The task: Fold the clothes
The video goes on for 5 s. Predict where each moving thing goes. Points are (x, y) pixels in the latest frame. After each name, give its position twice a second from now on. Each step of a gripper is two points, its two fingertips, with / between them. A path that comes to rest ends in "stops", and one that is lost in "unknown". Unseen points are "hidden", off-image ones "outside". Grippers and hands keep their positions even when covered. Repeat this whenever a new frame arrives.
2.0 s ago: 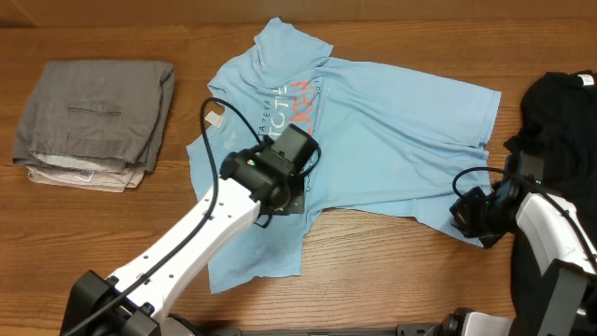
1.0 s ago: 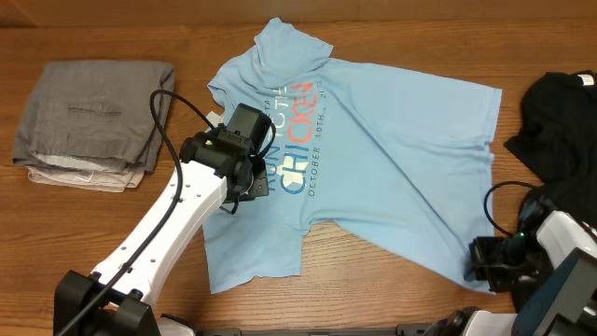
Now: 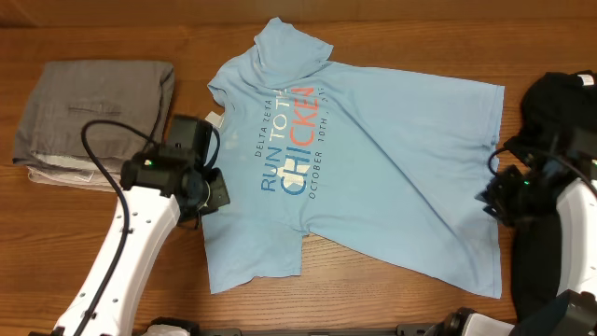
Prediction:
robot's left gripper: (209, 202)/(209, 202) (214, 219)/(215, 219) (219, 206)/(219, 205) (214, 227)/(214, 227) (198, 253)/(198, 253) (176, 211)/(176, 211) (189, 206)/(189, 206) (186, 197)/(189, 196) stops
robot's right gripper: (476, 197)/(484, 207) (463, 182)/(477, 195) (464, 182)/(478, 195) (463, 183)/(478, 197) (460, 183)/(481, 202) (453, 178)/(487, 209) (471, 203)/(498, 234) (506, 248)/(514, 279) (503, 273)/(507, 298) (499, 277)/(504, 302) (494, 285)/(495, 290)

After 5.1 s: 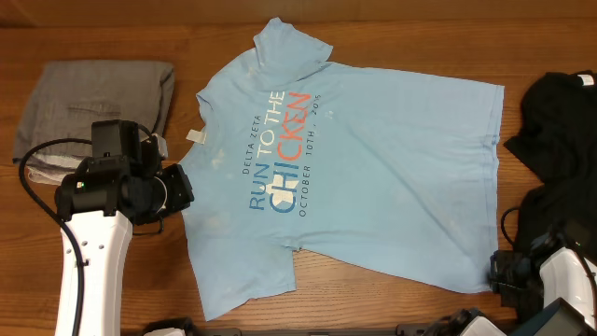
light blue printed t-shirt: (337, 170) (337, 170) (337, 170) (337, 170) (337, 170) (336, 171) (334, 171) (337, 162) (342, 145) (343, 135) (343, 131)
robot's left gripper: (185, 196)/(190, 193) (193, 226)/(199, 222) (205, 277)/(218, 269) (207, 290)/(234, 276) (210, 309)/(235, 290) (228, 302)/(228, 302) (221, 291)/(221, 291) (210, 236)/(210, 236) (210, 191)/(210, 191) (218, 155)/(218, 155) (225, 134)/(225, 134)
robot's right gripper: (495, 287)/(495, 287) (495, 285)/(495, 285) (495, 285)/(495, 285) (495, 285)/(495, 285) (495, 285)/(495, 285) (495, 284)/(495, 284) (502, 263)/(502, 263) (501, 246)/(502, 246) (505, 204)/(505, 204) (501, 179)/(501, 179) (502, 165)/(502, 165)

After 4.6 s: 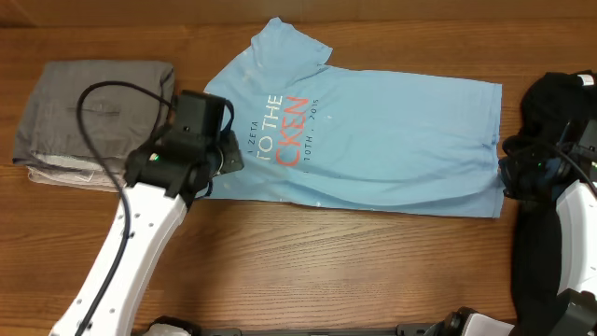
robot's left gripper: (221, 150)/(221, 150) (226, 132)/(226, 132) (232, 123)/(232, 123) (228, 118)/(228, 118) (230, 116)/(230, 116) (230, 119)/(231, 119) (218, 100)/(241, 97) (202, 127)/(203, 127) (201, 172)/(201, 172) (225, 179)/(225, 179) (224, 189)/(225, 189)
robot's right gripper: (502, 172)/(502, 172) (495, 164)/(495, 164) (497, 160)/(497, 160) (495, 163)/(495, 163) (499, 156)/(499, 156) (501, 155)/(501, 156) (494, 106)/(517, 139) (494, 151)/(494, 152) (465, 192)/(465, 192) (476, 197)/(476, 197) (477, 203)/(477, 203)

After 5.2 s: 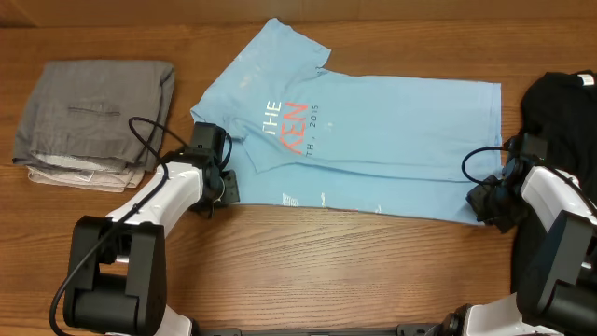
robot's left gripper: (222, 199)/(222, 199) (211, 224)/(211, 224) (205, 161)/(205, 161) (180, 124)/(229, 111) stops
robot's right gripper: (480, 217)/(480, 217) (484, 236)/(484, 236) (483, 168)/(483, 168) (342, 163)/(350, 160) (296, 185)/(296, 185) (297, 194)/(297, 194) (297, 196)/(297, 196) (316, 181)/(316, 181) (313, 166)/(314, 166) (318, 152)/(319, 151) (362, 130)/(364, 130)

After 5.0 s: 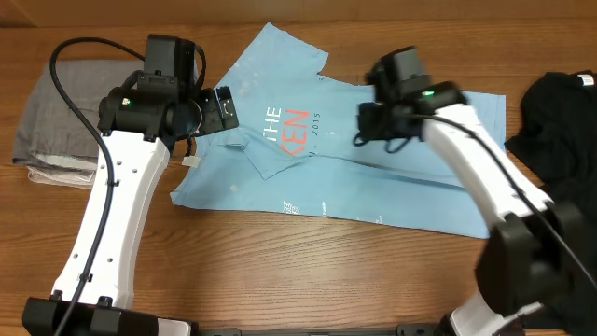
robot's left gripper: (179, 124)/(228, 110) (179, 124)/(228, 110) (179, 124)/(228, 110) (179, 124)/(228, 110) (179, 124)/(228, 110) (179, 124)/(228, 110) (168, 120)/(217, 106) (103, 134)/(150, 107) stops
robot's right gripper: (362, 130)/(364, 130) (392, 180)/(393, 180) (397, 184)/(399, 184) (413, 162)/(413, 162) (396, 131)/(400, 131) (331, 145)/(337, 143) (303, 161)/(312, 157) (266, 167)/(277, 160) (258, 181)/(275, 169) (257, 180)/(271, 164) (260, 173)/(269, 162)

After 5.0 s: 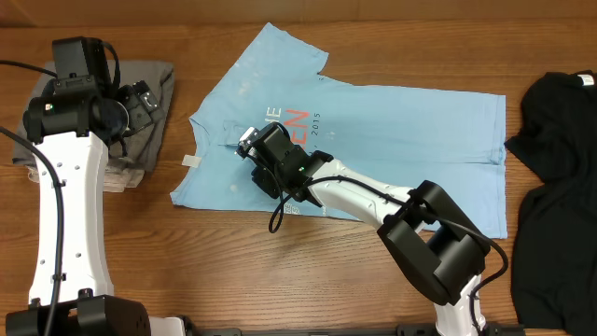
robot's right gripper: (260, 173)/(269, 162) (260, 176)/(271, 163) (263, 177)/(271, 167) (267, 173)/(268, 172) (269, 177)/(270, 176) (267, 174)/(268, 173) (274, 183)/(277, 180) (259, 174)/(275, 160) (239, 138)/(245, 134) (230, 154)/(234, 151) (242, 136)/(251, 130)

